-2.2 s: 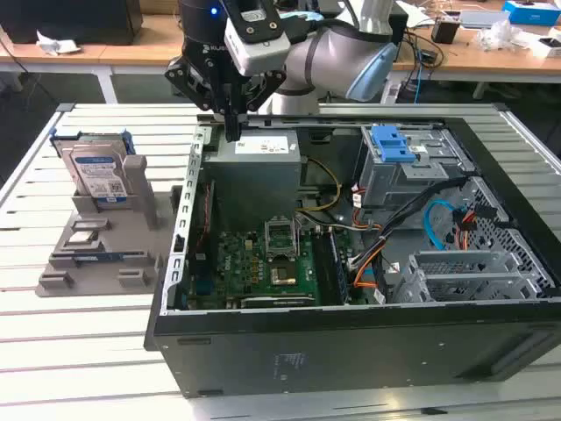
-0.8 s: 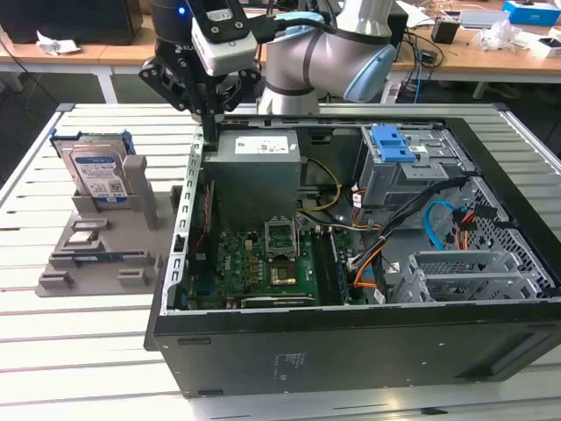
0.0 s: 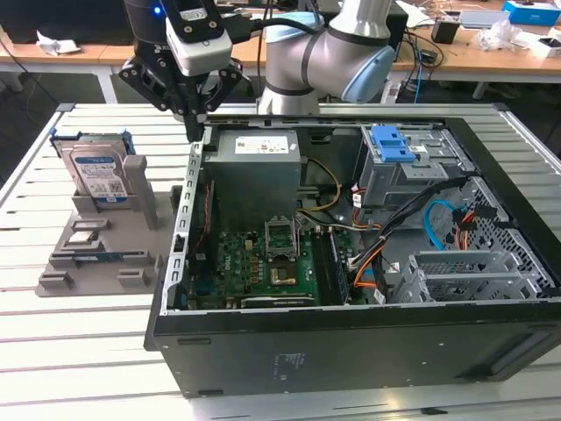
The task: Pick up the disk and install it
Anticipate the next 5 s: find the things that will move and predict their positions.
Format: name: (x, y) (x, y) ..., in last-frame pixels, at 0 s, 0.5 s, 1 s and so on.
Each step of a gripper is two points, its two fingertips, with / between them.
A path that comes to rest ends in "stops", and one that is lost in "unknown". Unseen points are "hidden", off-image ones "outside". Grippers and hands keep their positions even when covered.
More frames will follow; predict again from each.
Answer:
gripper: (199, 139)/(198, 139) (193, 139)/(192, 139) (185, 139)/(185, 139) (179, 139)/(178, 139) (169, 140)/(169, 140) (159, 140)/(159, 140) (152, 140)/(151, 140) (145, 140)/(145, 140) (131, 140)/(131, 140) (116, 141)/(115, 141) (105, 141)/(104, 141)

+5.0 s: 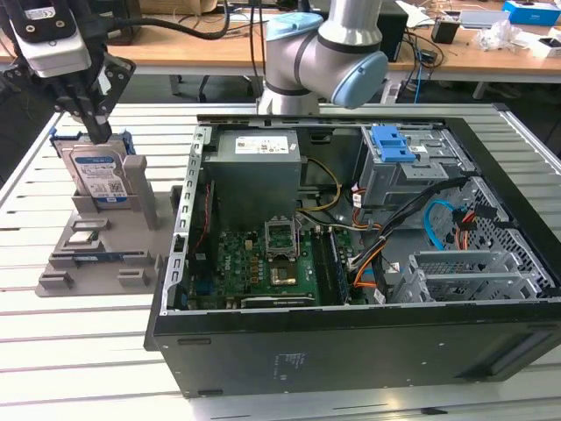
gripper: (105, 141)/(104, 141) (92, 142)/(92, 142) (85, 142)/(84, 142) (74, 142)/(73, 142) (66, 142)/(65, 142) (56, 143)/(56, 143) (43, 143)/(43, 143) (32, 143)/(32, 143) (24, 144)/(23, 144) (17, 145)/(16, 145) (19, 148)/(19, 148)

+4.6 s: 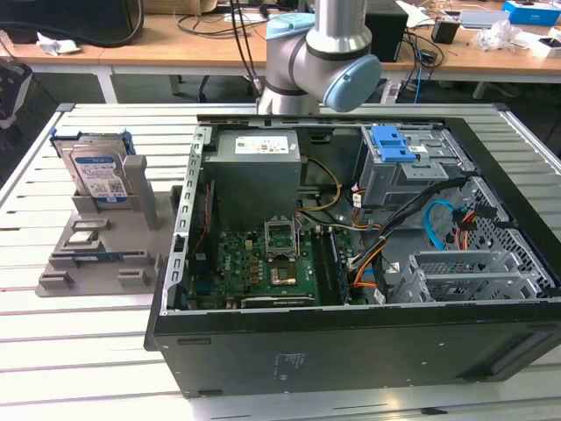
gripper: (16, 146)/(16, 146) (20, 148)/(20, 148) (31, 141)/(30, 141) stops

